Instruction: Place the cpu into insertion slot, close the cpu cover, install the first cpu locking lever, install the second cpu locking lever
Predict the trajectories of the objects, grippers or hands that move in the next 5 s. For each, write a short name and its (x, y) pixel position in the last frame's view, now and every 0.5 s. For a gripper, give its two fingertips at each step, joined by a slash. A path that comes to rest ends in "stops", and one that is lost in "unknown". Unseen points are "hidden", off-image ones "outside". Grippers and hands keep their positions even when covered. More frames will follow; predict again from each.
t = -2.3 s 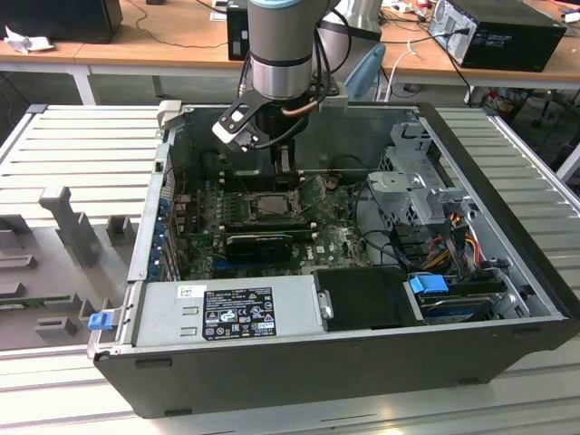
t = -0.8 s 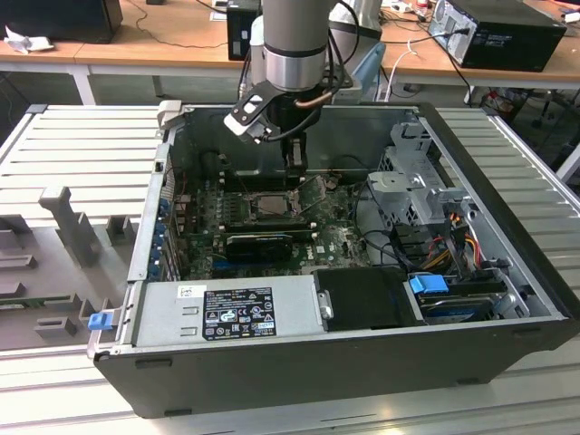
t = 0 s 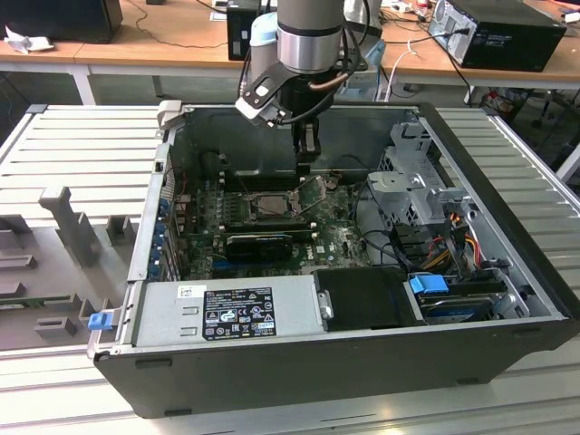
gripper: (301, 176)/(301, 176) (306, 176)/(306, 176) (308, 173)/(308, 172) (313, 171)/(313, 171) (319, 171)/(319, 171) (326, 171)/(326, 171) (329, 173)/(329, 172) (329, 177)/(329, 177) (336, 182)/(336, 182) (339, 188)/(339, 187) (333, 189)/(333, 189)

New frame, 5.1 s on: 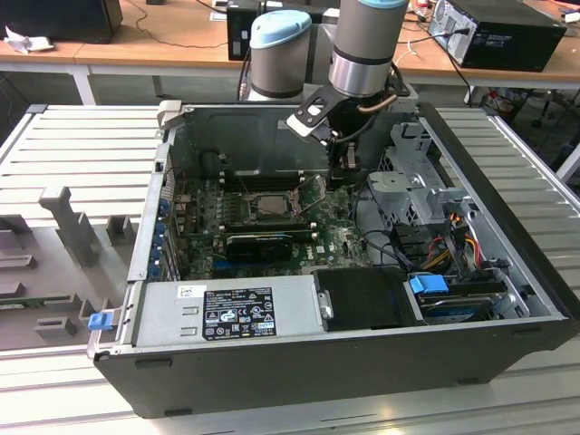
metal CPU socket cover: (310, 194) (309, 193) (308, 192) (307, 191) (306, 190) (304, 190) (302, 189) stops
gripper: (332, 189)/(332, 189) (329, 189)/(329, 189) (328, 189)/(328, 189) (327, 189)/(327, 189) (324, 190)/(324, 189) (319, 190)/(319, 189) (317, 190)/(317, 189) (315, 190)/(315, 190) stops

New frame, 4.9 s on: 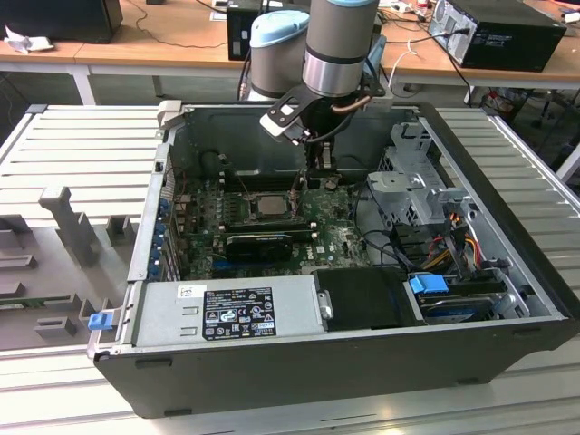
metal CPU socket cover: (298, 188) (298, 188) (297, 188) (296, 188) (296, 188) (295, 188) (295, 188) (295, 188) (291, 190) (286, 195) (281, 199)

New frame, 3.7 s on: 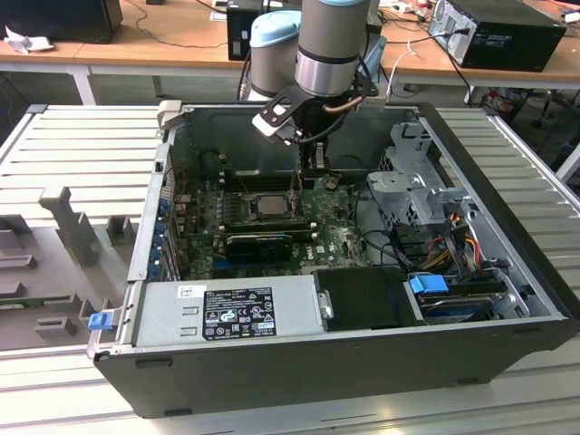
metal CPU socket cover: (295, 188) (289, 192) (284, 196) (279, 201) (274, 205) stops
gripper: (306, 190)/(306, 190) (305, 190)/(305, 190) (304, 190)/(304, 190) (304, 190)/(304, 190) (303, 190)/(303, 190) (302, 190)/(302, 190) (301, 190)/(301, 190) (299, 192)/(299, 191) (293, 197)/(293, 196) (280, 198)/(280, 197) (274, 199)/(274, 199)

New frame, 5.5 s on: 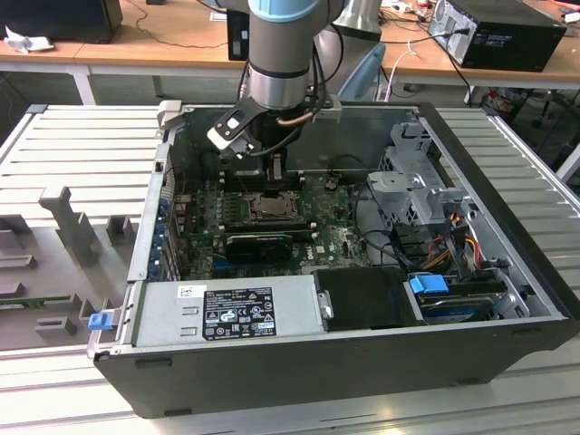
gripper: (270, 199)/(270, 199) (269, 199)/(268, 199) (269, 196)/(269, 195) (269, 194)/(269, 193) (269, 189)/(269, 188) (270, 185)/(270, 184) stops

